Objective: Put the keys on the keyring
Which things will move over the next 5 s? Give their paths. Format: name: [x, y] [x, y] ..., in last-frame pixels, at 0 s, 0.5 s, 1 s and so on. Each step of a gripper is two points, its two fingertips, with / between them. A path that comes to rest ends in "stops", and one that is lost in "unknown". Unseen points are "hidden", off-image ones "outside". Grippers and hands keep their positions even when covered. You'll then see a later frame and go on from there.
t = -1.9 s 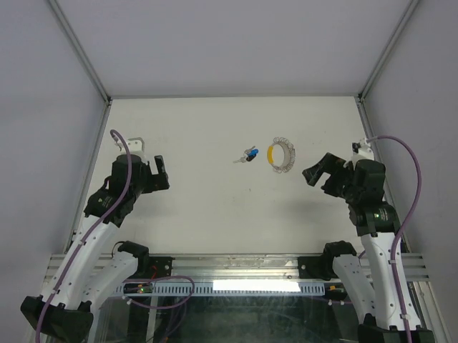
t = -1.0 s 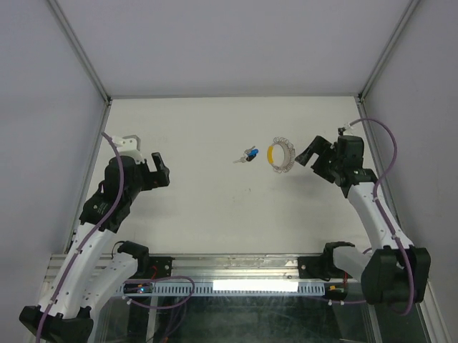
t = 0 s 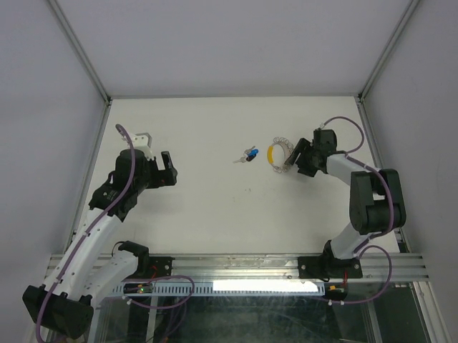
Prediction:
large keyring with yellow grip: [281, 155] [281, 155] [282, 156] [283, 165] [283, 167] [283, 167] [282, 169] [280, 170] [279, 171] [273, 188] [268, 201]
robot's right gripper: [286, 163]/[298, 170] [285, 163]/[292, 167] [289, 167]/[292, 168] [288, 180]/[290, 181] [282, 200]/[285, 201] [291, 176]/[304, 181] [291, 171]/[302, 176] [291, 170]/[297, 172] [292, 175]/[294, 176] [284, 193]/[287, 194] [279, 211]/[281, 212]

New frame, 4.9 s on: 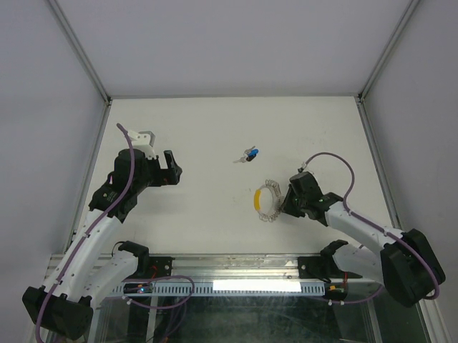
large keyring with yellow grip: [268, 201] [264, 204] [264, 204] [264, 204] [264, 204] [264, 204] [264, 204] [264, 205] [261, 202] [250, 191] [241, 177]
robot's left gripper: [156, 170]/[181, 169] [156, 169]/[181, 168] [157, 171]/[182, 169] [157, 170]/[182, 169] [157, 170]/[182, 170] [157, 170]/[182, 170] [157, 170]/[182, 170] [157, 170]/[182, 170] [157, 170]/[182, 169] [155, 162]/[180, 164] [170, 154]/[191, 161]
robot's right gripper: [280, 209]/[282, 210] [275, 213]/[283, 216] [277, 192]/[289, 193] [264, 183]/[272, 182] [264, 182]/[270, 182] [264, 186]/[270, 185] [266, 186]/[268, 186] [268, 186]/[270, 186] [268, 184]/[268, 184] [251, 173]/[251, 173] [246, 155]/[246, 155]

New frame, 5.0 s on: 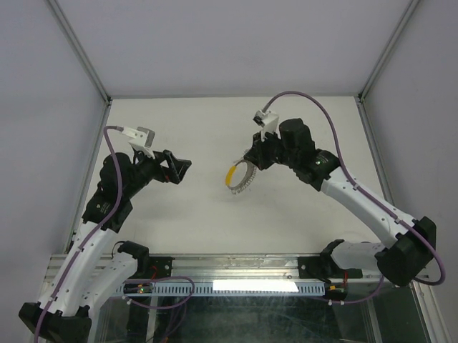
large keyring with yellow grip: [240, 177] [251, 179] [254, 182] [251, 186] [250, 189] [249, 192] [248, 193] [244, 195] [239, 199] [235, 205] [232, 203]
robot's left gripper: [169, 154]/[190, 161] [209, 162]/[227, 178] [239, 172]/[260, 191] [245, 168]/[260, 182] [253, 171]/[261, 179] [256, 173]/[261, 178] [258, 173]/[260, 176] [257, 174]/[258, 175] [250, 185]/[250, 186] [246, 193]/[247, 194] [244, 191]/[245, 192]
robot's right gripper: [245, 156]/[245, 156] [254, 155]/[254, 155] [260, 165]/[260, 164] [256, 166]/[256, 166] [256, 171]/[257, 171] [256, 173]/[256, 173] [255, 173]/[255, 173] [254, 172]/[258, 169] [266, 170]/[271, 164] [271, 178]/[276, 170] [264, 174]/[268, 171]

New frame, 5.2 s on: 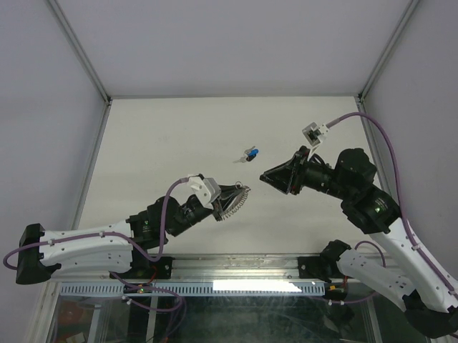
large keyring with yellow grip: [231, 202] [229, 199] [229, 199] [229, 200] [230, 200] [230, 201] [230, 202] [228, 204] [227, 204] [224, 202] [214, 191]
robot's left gripper: [241, 187]/[242, 188] [240, 185]/[241, 186] [239, 184]/[240, 185] [239, 184]/[240, 185] [240, 185]/[240, 185] [241, 187]/[242, 188] [242, 189]/[243, 190] [243, 194]/[244, 195] [245, 193]/[246, 195] [238, 189]/[238, 190] [226, 172]/[227, 173]
robot's right gripper: [261, 176]/[263, 173] [247, 182]/[250, 179] [238, 184]/[242, 182] [239, 182]/[244, 179] [238, 181]/[239, 181] [241, 183]/[241, 183] [243, 188]/[244, 188] [245, 192]/[245, 192] [247, 191]/[247, 191] [246, 172]/[253, 168] [223, 172]/[233, 170]

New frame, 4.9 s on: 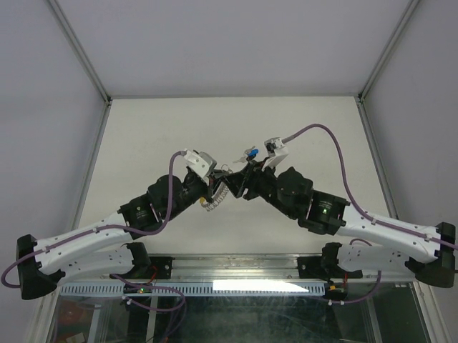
robot's right gripper: [223, 175]/[233, 173] [227, 160]/[233, 160] [223, 163]/[226, 163] [220, 164]/[224, 164] [220, 165]/[222, 165] [221, 165]/[221, 165] [222, 165]/[222, 165] [224, 166]/[224, 166] [226, 168]/[226, 168] stops

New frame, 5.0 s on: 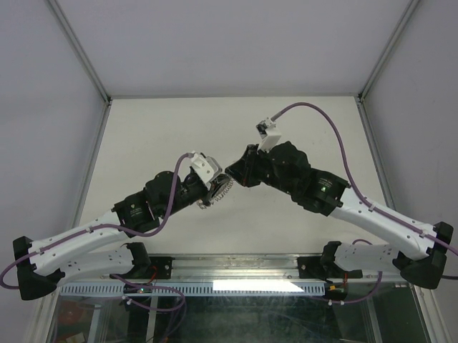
large keyring with yellow grip: [215, 192] [214, 193] [213, 192] [204, 191] [203, 187] [199, 183] [197, 179] stops
robot's left gripper: [227, 176]/[228, 177] [226, 179]/[226, 180] [224, 177]/[225, 178] [220, 184]/[220, 186] [218, 187]/[219, 189] [217, 180]/[217, 182] [213, 169]/[214, 170] [213, 168]/[214, 169] [213, 167]/[213, 169] [213, 168]/[213, 169] [213, 171]/[214, 172]
robot's right gripper: [227, 168]/[228, 168] [232, 160]/[236, 160] [237, 163]/[242, 163] [237, 164]/[242, 163] [222, 177]/[226, 175] [222, 178]/[226, 176] [219, 176]/[223, 174] [216, 171]/[219, 170] [214, 172]/[216, 172] [216, 172]/[216, 172] [217, 175]/[217, 175]

